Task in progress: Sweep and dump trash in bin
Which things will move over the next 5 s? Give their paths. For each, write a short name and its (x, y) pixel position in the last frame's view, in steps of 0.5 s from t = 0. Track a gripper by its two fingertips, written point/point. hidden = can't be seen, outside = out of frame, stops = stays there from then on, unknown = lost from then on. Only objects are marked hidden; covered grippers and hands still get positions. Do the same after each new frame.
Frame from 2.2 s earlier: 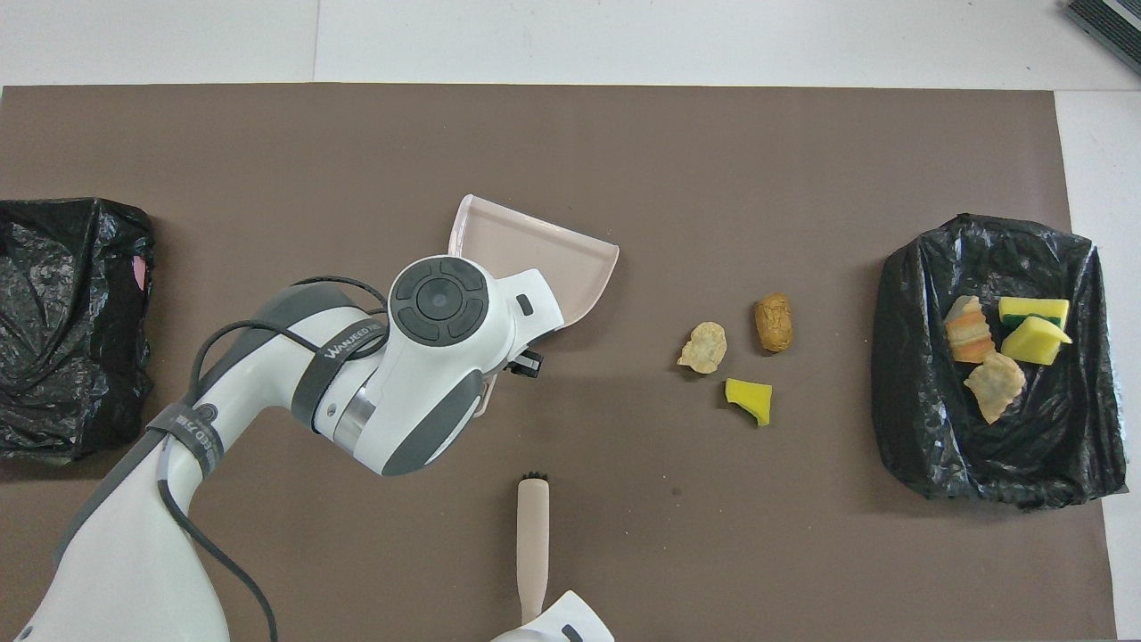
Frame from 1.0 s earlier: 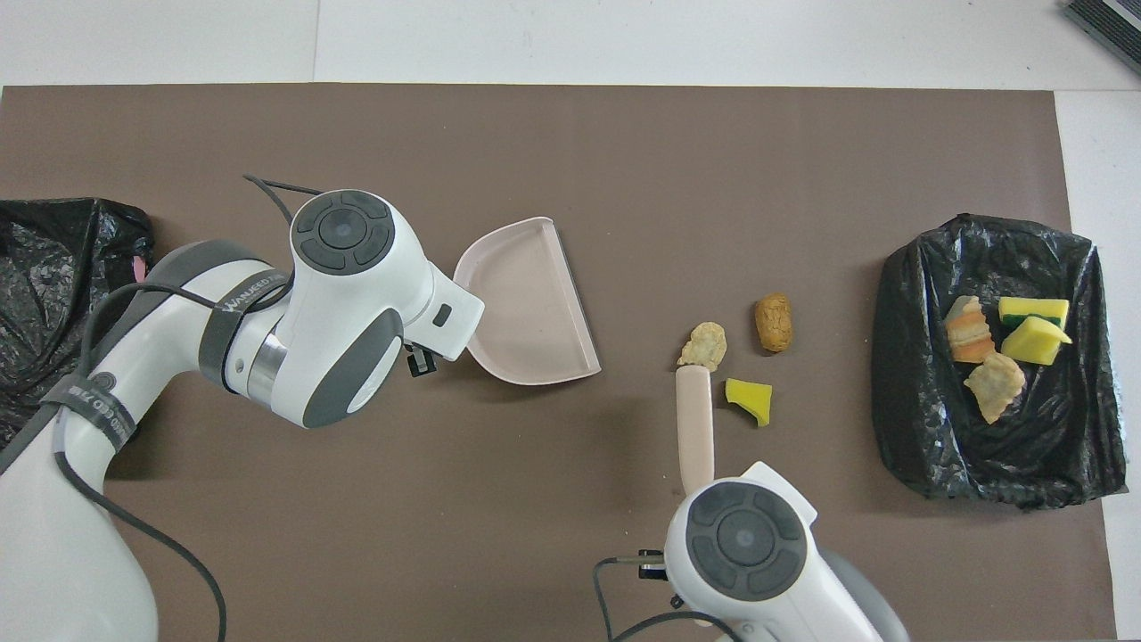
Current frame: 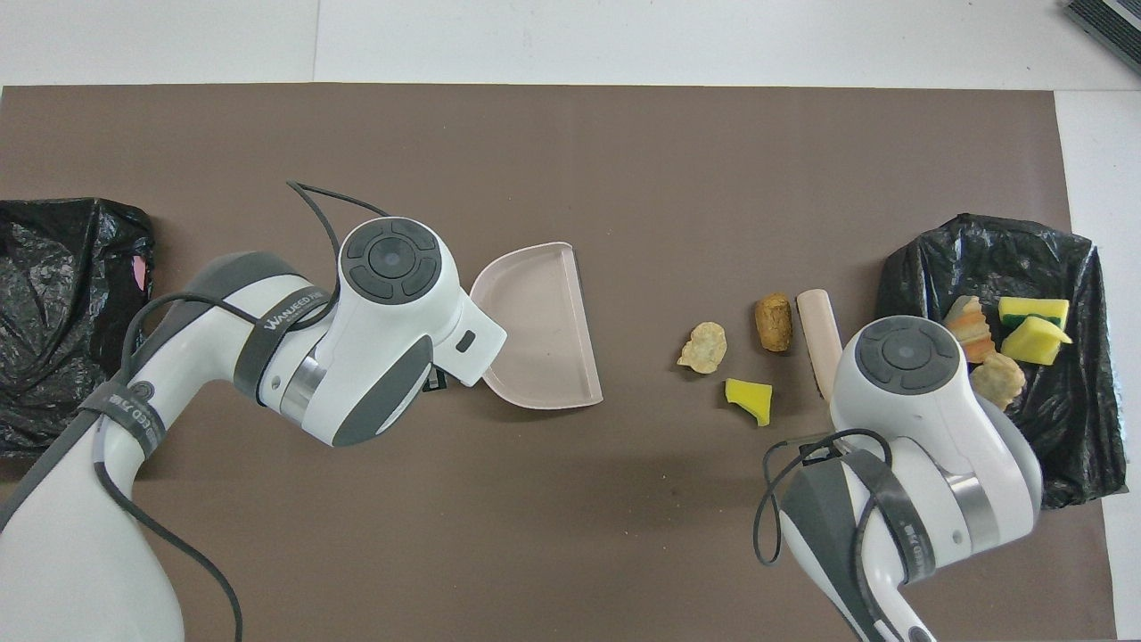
pale pink dustpan: (510, 332) (522, 358) (524, 364) (523, 364) (522, 364) (522, 364) (522, 366) (523, 382) (526, 409) stops
beige hand brush: (836, 403) (813, 392) (739, 407) (675, 431) (620, 443) (600, 432) (663, 440) (706, 459) (749, 505) (718, 513) (683, 517)
brown oblong nugget: (774, 323) (761, 321) (691, 336) (620, 355) (561, 369) (542, 367) (542, 369) (542, 384) (543, 411) stops
striped croissant piece: (702, 348) (702, 348) (662, 367) (618, 396) (576, 417) (545, 415) (549, 416) (548, 431) (549, 459) stops
yellow sponge piece: (749, 399) (749, 399) (710, 419) hidden hidden hidden (679, 446) (679, 446) (679, 446) (674, 446) (644, 448)
robot's left gripper: (436, 358)/(432, 335) (448, 379)/(445, 357) (447, 384)/(444, 361) (446, 384)/(444, 361) (447, 382)/(444, 360) (447, 383)/(444, 360) (446, 388)/(444, 366) (446, 419)/(445, 396) stops
robot's right gripper: (864, 462)/(842, 465) (842, 446)/(822, 450) (763, 463)/(744, 468) (699, 493)/(681, 497) (626, 518)/(608, 519) (600, 504)/(580, 504) (698, 522)/(676, 523) (768, 566)/(745, 566) (772, 583)/(751, 583) (734, 593)/(713, 592) (668, 590)/(648, 588)

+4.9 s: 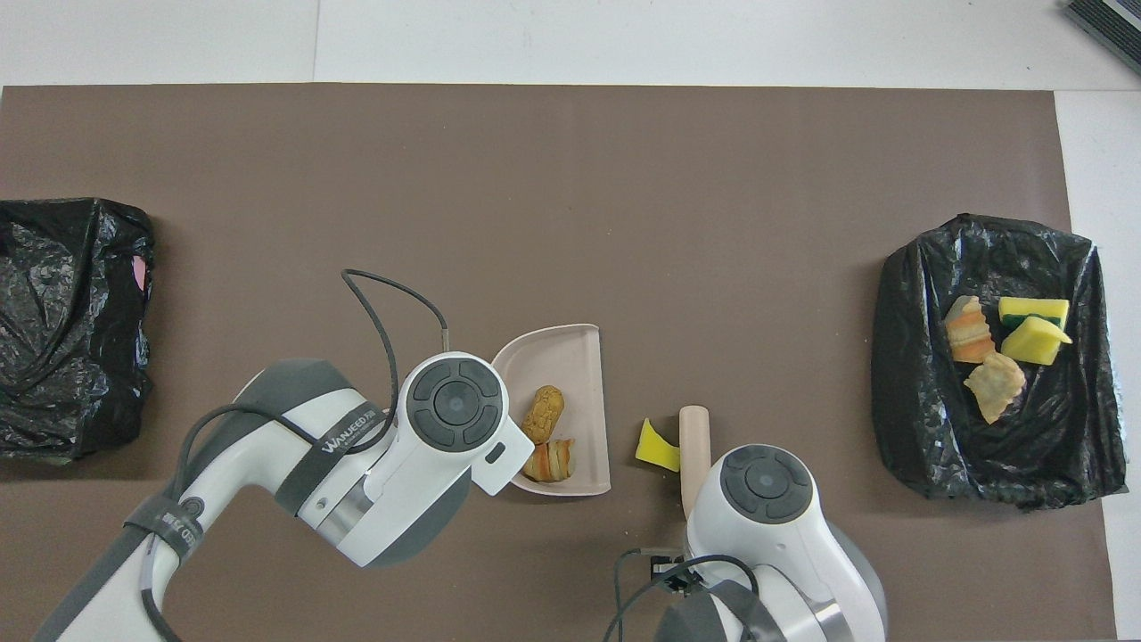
pale pink dustpan: (526, 412) (524, 411) (514, 405) (503, 398) (495, 389) (462, 356) (301, 289) (85, 277) (32, 284) (5, 307) hidden
beige hand brush: (697, 517) (622, 514) (557, 508) (561, 503) (574, 502) (588, 500) (579, 519) (589, 537) (590, 542) (581, 548) (581, 549)
brown oblong nugget: (542, 414) (536, 407) (514, 388) (503, 380) (494, 371) (459, 338) (296, 276) (71, 265) (23, 266) hidden (60, 345)
striped croissant piece: (547, 460) (539, 456) (516, 442) (508, 433) (501, 425) (472, 391) (323, 332) (105, 325) (59, 326) hidden hidden
yellow sponge piece: (656, 448) (591, 439) (536, 415) (530, 413) (528, 406) (508, 367) (357, 297) (136, 285) (89, 285) hidden (11, 366)
robot's left gripper: (444, 427)/(444, 404) (444, 427)/(444, 404) (430, 416)/(429, 394) (424, 412)/(424, 390) (419, 406)/(418, 383) (355, 358)/(354, 335) (174, 315)/(169, 289) outside outside outside outside
robot's right gripper: (688, 590)/(668, 588) (586, 596)/(566, 594) (551, 587)/(530, 586) (589, 587)/(568, 589) (617, 584)/(595, 586) (614, 588)/(591, 590) (599, 604)/(577, 605) (613, 618)/(592, 619) (599, 631)/(579, 632) stops

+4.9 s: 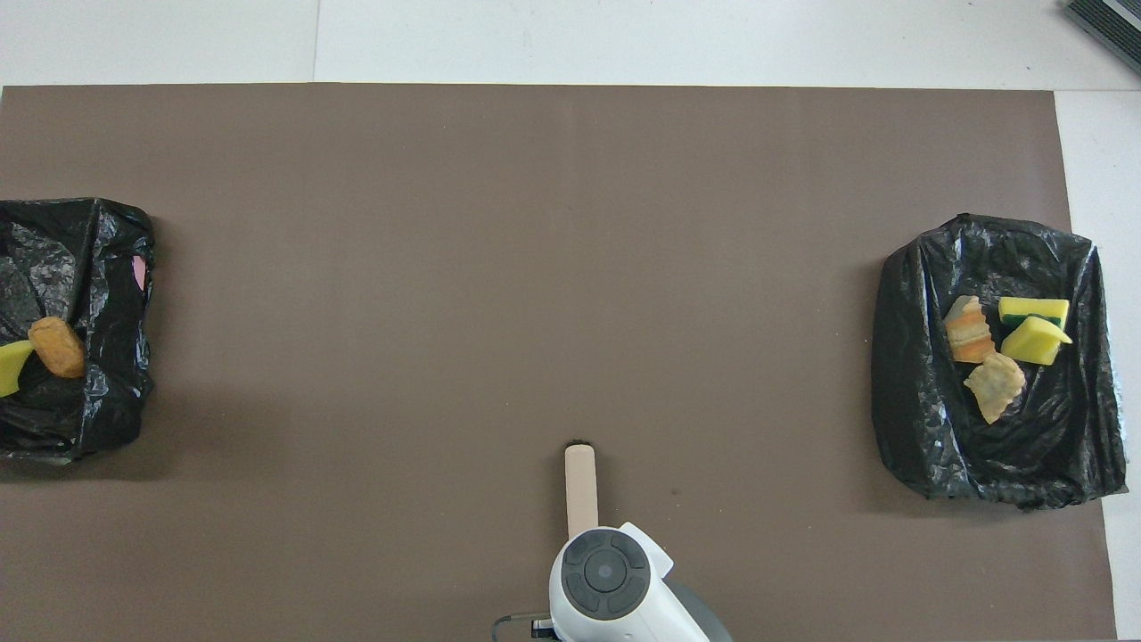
pale pink dustpan: hidden hidden (57, 232) (226, 230) (381, 240) (501, 264) (563, 276) (578, 275) stops
robot's left gripper: outside outside outside (149, 295)/(130, 276) (344, 312)/(320, 303) (481, 329)/(458, 326) (568, 337)/(546, 336) (584, 334)/(562, 332) (604, 332)/(544, 327) (533, 313)/(462, 312) (355, 325)/(271, 320)
robot's right gripper: (599, 633)/(580, 634) (612, 629)/(565, 632) (603, 572)/(534, 580) (651, 450)/(581, 450) (720, 373)/(644, 367) (797, 329)/(713, 325) (813, 323)/(727, 320) (814, 321)/(728, 318) (819, 312)/(731, 310) (866, 296)/(775, 295) (997, 289)/(896, 289)

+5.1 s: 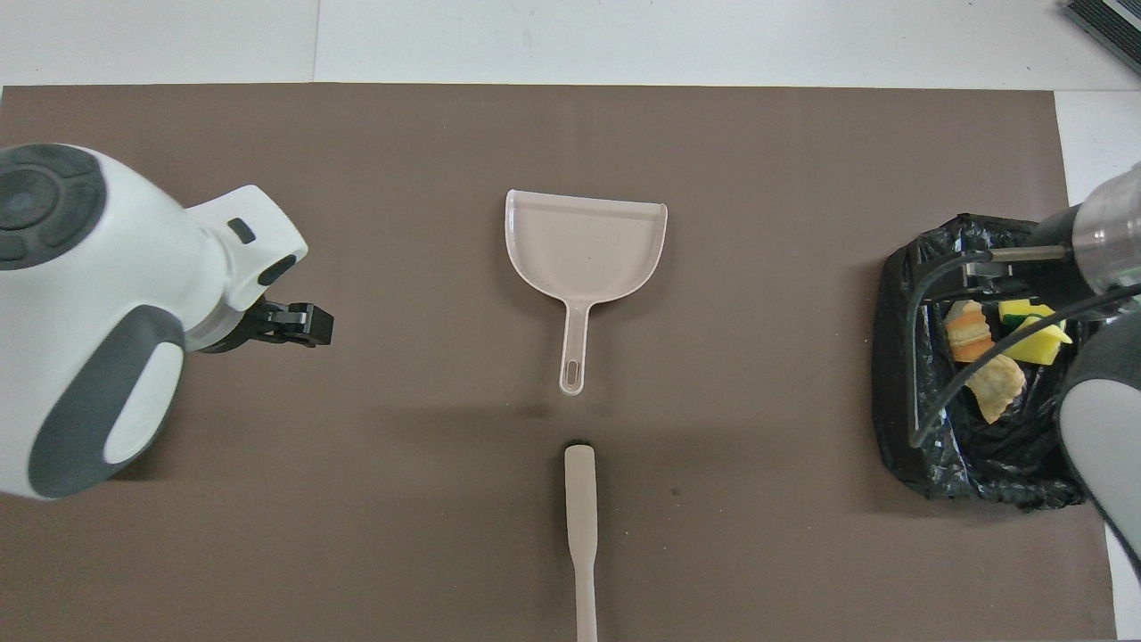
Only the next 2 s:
robot's left gripper: (310, 334)/(220, 328) (129, 338)/(18, 328) (95, 312)/outside (95, 327)/outside (95, 351)/outside
robot's right gripper: (1028, 292)/(924, 292) (1131, 312)/(1022, 307) (1108, 323)/(1004, 324) stops

